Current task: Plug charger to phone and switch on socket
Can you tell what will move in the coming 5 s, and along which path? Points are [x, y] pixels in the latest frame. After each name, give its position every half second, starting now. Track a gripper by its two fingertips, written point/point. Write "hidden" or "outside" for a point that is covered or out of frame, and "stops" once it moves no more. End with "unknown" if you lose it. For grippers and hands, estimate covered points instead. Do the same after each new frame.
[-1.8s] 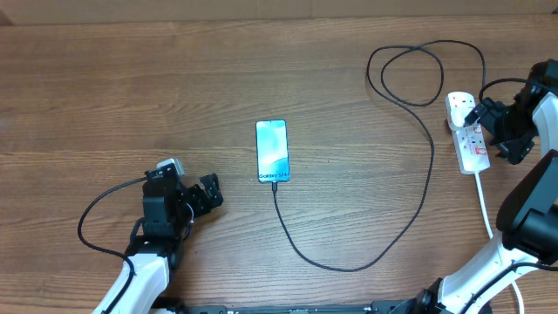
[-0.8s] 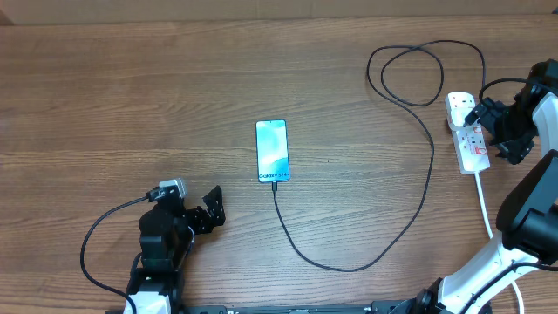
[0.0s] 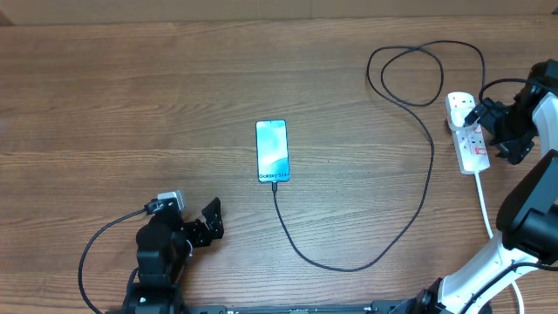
robot's left gripper: [181, 207]/[217, 201] [171, 189]/[212, 191] [153, 183]/[200, 186] stops
robot's right gripper: [468, 126]/[499, 154] [468, 126]/[499, 154] [467, 126]/[499, 154] [468, 126]/[499, 154] [467, 126]/[499, 154] [468, 126]/[499, 154] [468, 126]/[499, 154] [476, 117]/[508, 145] [507, 90]/[544, 123] [472, 76]/[513, 103] [423, 96]/[465, 116]

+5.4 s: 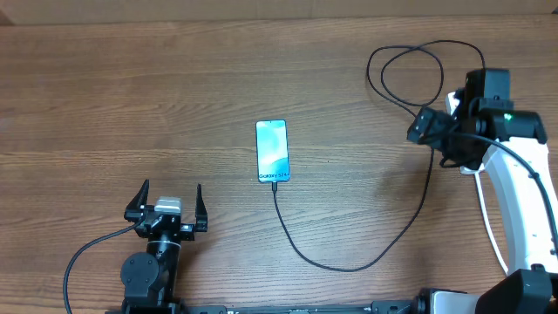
robot's right gripper: [412, 132]/[452, 151] [404, 169]/[444, 187] [403, 182]/[443, 201] [406, 159]/[446, 175] [381, 164]/[419, 175] [375, 179]/[411, 188] [375, 174]/[410, 183] [373, 180]/[407, 187] [373, 188]/[408, 194] stops

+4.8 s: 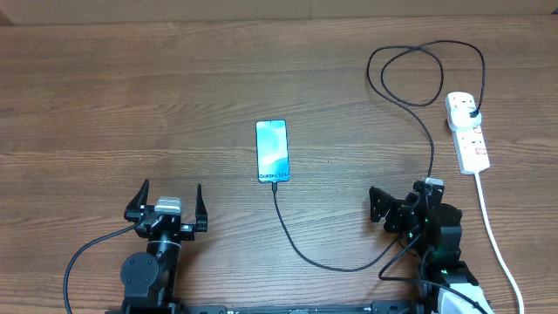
robot's right gripper: [374, 190]/[409, 195] [373, 188]/[408, 190] [371, 198]/[406, 200] [373, 196]/[409, 197] [376, 189]/[413, 188] [383, 181]/[422, 177] [388, 180]/[428, 173] stops

